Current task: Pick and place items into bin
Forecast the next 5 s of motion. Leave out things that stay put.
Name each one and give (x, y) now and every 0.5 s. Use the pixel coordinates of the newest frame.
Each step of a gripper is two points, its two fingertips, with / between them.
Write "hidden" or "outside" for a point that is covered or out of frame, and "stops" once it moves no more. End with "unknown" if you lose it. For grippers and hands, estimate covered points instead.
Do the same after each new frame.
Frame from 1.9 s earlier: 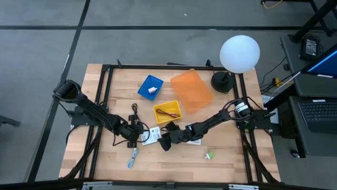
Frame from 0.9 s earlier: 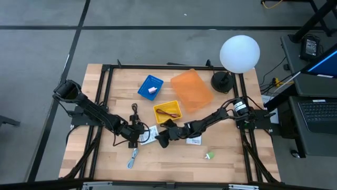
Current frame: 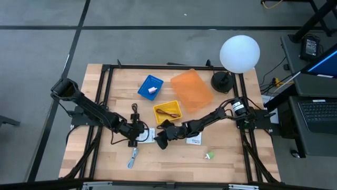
white printed booklet: (145, 136) (145, 136) (145, 136) (145, 136) (145, 136) (147, 136) (147, 136) (147, 137) (147, 137) (149, 136) (157, 131)
robot's left gripper: (144, 132)/(144, 132) (138, 131)/(138, 131) (136, 129)/(136, 129) (136, 130)/(136, 130) (136, 130)/(136, 130) (137, 130)/(137, 130) (138, 130)/(138, 131) (139, 131)/(139, 131) (139, 131)/(139, 131) (139, 134)/(139, 134) (135, 131)/(135, 131)
robot's right gripper: (155, 139)/(158, 135) (155, 139)/(158, 136) (155, 141)/(158, 137) (155, 141)/(158, 137) (155, 142)/(159, 139) (156, 141)/(160, 138) (156, 140)/(160, 138) (151, 140)/(155, 137) (152, 139)/(153, 138) (153, 143)/(153, 143) (161, 137)/(161, 136)

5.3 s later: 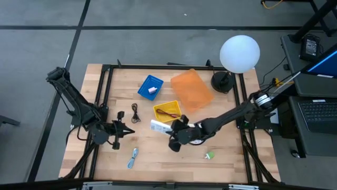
white printed booklet: (161, 128) (173, 108) (183, 91) (187, 85) (187, 88) (186, 90) stops
robot's left gripper: (135, 132)/(135, 132) (140, 125)/(140, 125) (148, 119)/(148, 119) (150, 115)/(150, 115) (150, 112)/(150, 112) (150, 112)/(150, 112) (150, 112)/(150, 112) (150, 112)/(150, 112) (150, 113)/(150, 113) (144, 112)/(144, 112) (138, 108)/(138, 108)
robot's right gripper: (167, 131)/(167, 131) (179, 113)/(179, 112) (186, 98)/(186, 98) (192, 92)/(192, 92) (190, 94)/(190, 94) (189, 93)/(190, 92) (190, 91)/(193, 88) (184, 92)/(186, 88) (182, 105)/(182, 104) (184, 104)/(184, 104) (184, 102)/(184, 102)

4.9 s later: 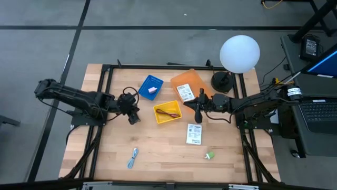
coiled black cable: (135, 113) (135, 113) (135, 113) (135, 113) (135, 114) (135, 115) (135, 117) (137, 119) (141, 121) (145, 121) (152, 119)
robot's left gripper: (139, 109)/(139, 109) (130, 105)/(132, 106) (129, 106)/(134, 108) (131, 110)/(136, 112) (133, 114)/(138, 116) (135, 116)/(136, 117) (136, 119)/(136, 120) (141, 118)/(142, 119) (146, 122)/(146, 123) (147, 120)/(147, 121) (156, 120)/(156, 122)

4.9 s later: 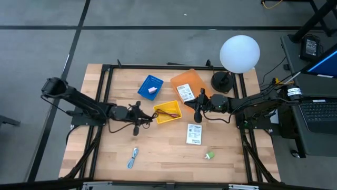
coiled black cable: (150, 120) (160, 118) (162, 111) (165, 111) (168, 111) (168, 112) stops
robot's left gripper: (153, 119)/(153, 120) (162, 118)/(162, 120) (161, 112)/(161, 113) (164, 111)/(164, 112) (168, 113)/(168, 114) (167, 112)/(168, 114) (168, 112)/(169, 115) (163, 113)/(163, 115) (154, 119)/(154, 119) stops
robot's right gripper: (185, 103)/(185, 103) (185, 103)/(185, 103) (185, 103)/(185, 103) (184, 103)/(185, 103) (184, 103)/(184, 102) (184, 103)/(184, 102) (184, 103)/(184, 102) (184, 103)/(184, 103) (185, 110)/(185, 109) (190, 125)/(190, 125) (200, 142)/(200, 142)

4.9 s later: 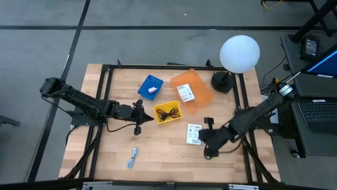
green and white charger: (210, 156) hidden hidden hidden hidden hidden hidden hidden hidden (202, 149) (198, 139)
robot's right gripper: (199, 138)/(199, 138) (207, 155)/(207, 155) (211, 160)/(211, 158) (211, 162)/(209, 152) (213, 160)/(211, 150) (213, 160)/(211, 151) (212, 161)/(211, 153) (211, 161)/(210, 154) (210, 159)/(209, 154) (205, 154)/(204, 149) (197, 143)/(196, 139)

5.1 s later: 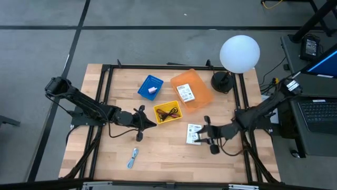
green and white charger: (196, 137) (193, 127) (190, 121) (187, 115) (177, 115) (170, 116) (169, 116) (168, 116) (168, 116) (167, 115) (163, 113)
robot's left gripper: (157, 125)/(157, 125) (157, 125)/(157, 125) (157, 118)/(157, 121) (156, 111)/(158, 120) (159, 109)/(160, 117) (166, 112)/(166, 120) (167, 112)/(167, 120) (170, 113)/(170, 121) (170, 114)/(170, 119) (170, 114)/(170, 120) (164, 109)/(164, 115)
robot's right gripper: (195, 141)/(194, 136) (192, 131)/(191, 127) (189, 123)/(188, 119) (187, 118)/(187, 113) (175, 118)/(175, 114) (167, 121)/(167, 117) (167, 120)/(166, 115) (167, 119)/(166, 115) (167, 119)/(166, 114) (167, 121)/(166, 114) (168, 120)/(166, 110)

